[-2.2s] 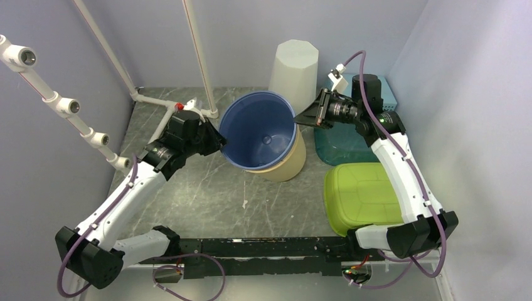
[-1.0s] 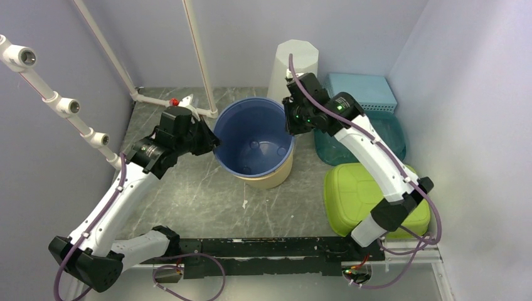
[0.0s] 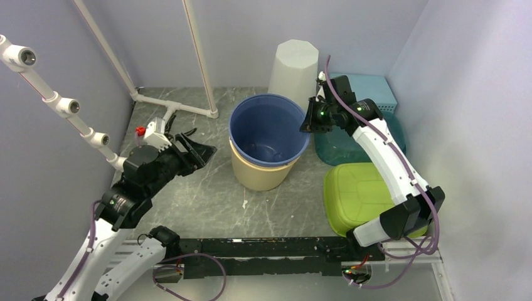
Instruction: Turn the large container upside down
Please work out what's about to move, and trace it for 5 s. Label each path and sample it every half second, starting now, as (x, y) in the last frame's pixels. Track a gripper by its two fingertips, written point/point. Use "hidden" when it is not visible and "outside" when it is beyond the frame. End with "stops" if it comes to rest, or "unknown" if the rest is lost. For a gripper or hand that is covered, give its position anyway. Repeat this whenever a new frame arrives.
blue bucket: (269, 135) (267, 130) (264, 124) (262, 120) (264, 126) (262, 126) (261, 126) (255, 119) (251, 112) (254, 109) (266, 109)
pale orange bucket: (266, 147) (262, 142) (255, 134) (252, 127) (259, 135) (257, 135) (256, 135) (242, 136) (233, 135) (221, 133) (215, 133)
robot's left gripper: (201, 154)/(216, 148) (225, 153)/(236, 147) (228, 152)/(237, 147) (232, 154)/(240, 150) (231, 158)/(241, 154) (226, 154)/(238, 151) (227, 158)/(239, 154) (225, 165)/(237, 161) (222, 165)/(236, 161) (209, 166)/(225, 159) (206, 166)/(223, 158)
robot's right gripper: (301, 130)/(303, 130) (298, 130)/(299, 130) (294, 126)/(296, 126) (292, 119)/(293, 119) (296, 127)/(298, 127) (292, 123)/(293, 124) (291, 128)/(293, 129) (288, 125)/(289, 126) (289, 120)/(290, 121) (295, 114)/(297, 114) (310, 110)/(311, 110)

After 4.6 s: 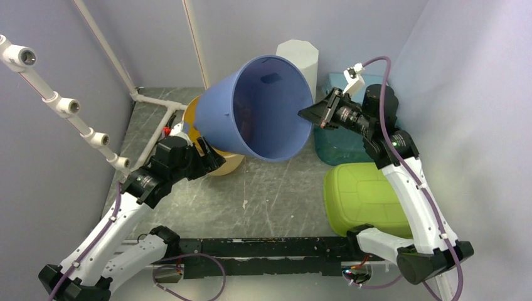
blue bucket: (255, 109) (270, 109) (283, 110) (291, 113) (282, 122) (262, 135) (265, 141) (268, 146) (272, 151) (270, 152) (266, 152)
pale orange bucket: (217, 133) (214, 133) (207, 135) (202, 137) (198, 138) (180, 140) stops
robot's left gripper: (207, 167)/(224, 159) (205, 166)/(222, 158) (203, 166)/(221, 157) (202, 167)/(219, 158) (203, 165)/(221, 156) (202, 167)/(220, 157) (201, 166)/(220, 156) (215, 155)/(231, 149) (233, 149)/(245, 145) (232, 149)/(237, 147) (228, 151)/(233, 149)
robot's right gripper: (299, 112)/(301, 112) (314, 109)/(315, 110) (326, 109)/(328, 109) (327, 118)/(329, 119) (316, 126)/(318, 126) (295, 130)/(296, 131) (305, 134)/(306, 134) (305, 143)/(307, 143) (304, 144)/(306, 144) (301, 145)/(302, 145) (296, 143)/(300, 143)

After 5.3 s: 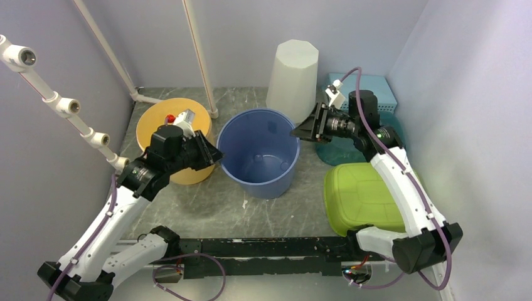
blue bucket: (259, 153) (259, 152) (259, 151) (259, 151) (261, 151) (255, 158) (246, 177) (259, 161) (258, 158) (257, 156) (253, 157)
robot's left gripper: (222, 156)/(225, 155) (221, 155)/(223, 154) (221, 154)/(223, 153) (220, 155)/(223, 154) (211, 163)/(227, 157) (196, 163)/(215, 157) (186, 168)/(205, 162) (185, 177)/(203, 171) (191, 185)/(209, 179) (188, 185)/(205, 178) (180, 188)/(198, 181)
robot's right gripper: (290, 133)/(297, 136) (290, 133)/(293, 135) (291, 129)/(292, 130) (290, 129)/(291, 129) (289, 127)/(291, 127) (275, 130)/(278, 130) (254, 149)/(257, 147) (257, 174)/(259, 172) (253, 173)/(254, 171) (250, 181)/(252, 178) (243, 193)/(245, 190)

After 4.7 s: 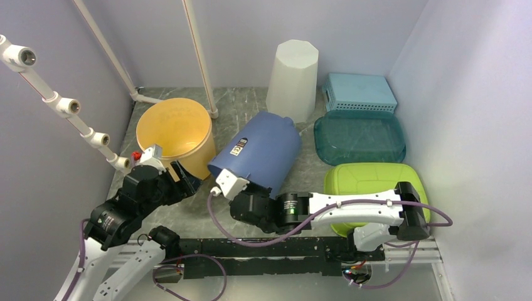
blue bucket: (257, 155) (252, 158) (248, 160) (246, 166) (241, 171) (230, 173) (249, 152) (261, 142) stops
robot's left gripper: (184, 188)/(201, 180) (177, 189)/(195, 182) (171, 193)/(190, 186) (171, 193)/(190, 186) (174, 196)/(193, 188) (179, 194)/(197, 187) (217, 177)/(232, 172) (251, 163)/(265, 163) (201, 139)/(226, 141) (188, 129)/(211, 131) (201, 136)/(209, 137)
robot's right gripper: (247, 185)/(249, 182) (243, 195)/(245, 193) (240, 202)/(241, 200) (245, 219)/(246, 216) (257, 220)/(257, 220) (249, 219)/(250, 216) (257, 195)/(270, 183) (290, 164)/(310, 162) (272, 172)/(292, 169) (262, 181)/(281, 179) (263, 181)/(282, 179)

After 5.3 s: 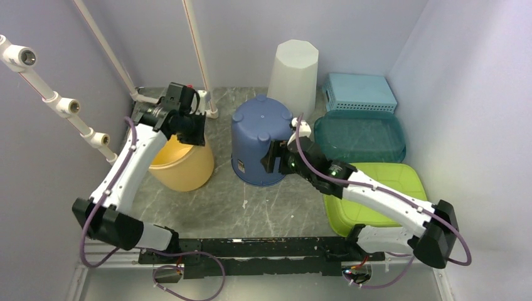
pale orange bucket: (176, 150) (198, 171) (243, 190) (257, 196) (258, 198) (257, 200) (256, 201) (253, 201) (251, 199) (256, 203) (256, 204)
robot's left gripper: (203, 144)/(204, 144) (211, 166)/(211, 166) (231, 179)/(231, 179) (247, 183)/(247, 183) (233, 182)/(243, 178) (226, 177)/(235, 176) (226, 179)/(230, 179) (230, 170)/(233, 170) (228, 168)/(231, 167) (235, 173)/(236, 172) (231, 172)/(233, 171)
robot's right gripper: (262, 160)/(281, 159) (273, 168)/(290, 168) (291, 174)/(307, 176) (296, 182)/(315, 185) (295, 184)/(315, 189) (292, 186)/(309, 190) (287, 187)/(303, 191) (287, 194)/(301, 196) (284, 198)/(298, 198) (286, 182)/(298, 183) (295, 201)/(309, 206)

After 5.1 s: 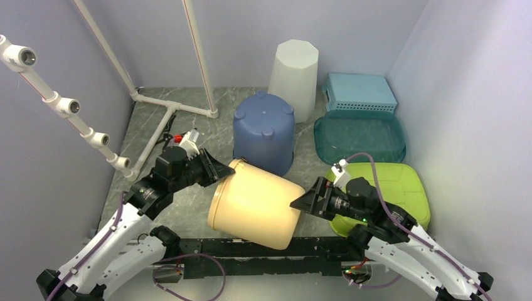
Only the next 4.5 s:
pale orange bucket: (256, 205) (256, 202) (257, 199) (257, 203) (246, 217) (235, 226) (235, 226) (235, 226) (234, 225) (225, 207)
robot's left gripper: (231, 172)/(234, 171) (234, 166)/(236, 165) (234, 163)/(236, 162) (228, 164)/(230, 162) (229, 173)/(229, 173) (215, 170)/(218, 169) (180, 168)/(201, 159) (163, 175)/(185, 165) (167, 174)/(190, 165) (167, 173)/(190, 164)
robot's right gripper: (291, 203)/(305, 209) (287, 202)/(299, 205) (287, 196)/(300, 198) (282, 181)/(294, 181) (228, 189)/(242, 182) (234, 210)/(248, 182) (228, 223)/(236, 190) (203, 195)/(214, 164) (265, 247)/(258, 209) (240, 229)/(240, 197)

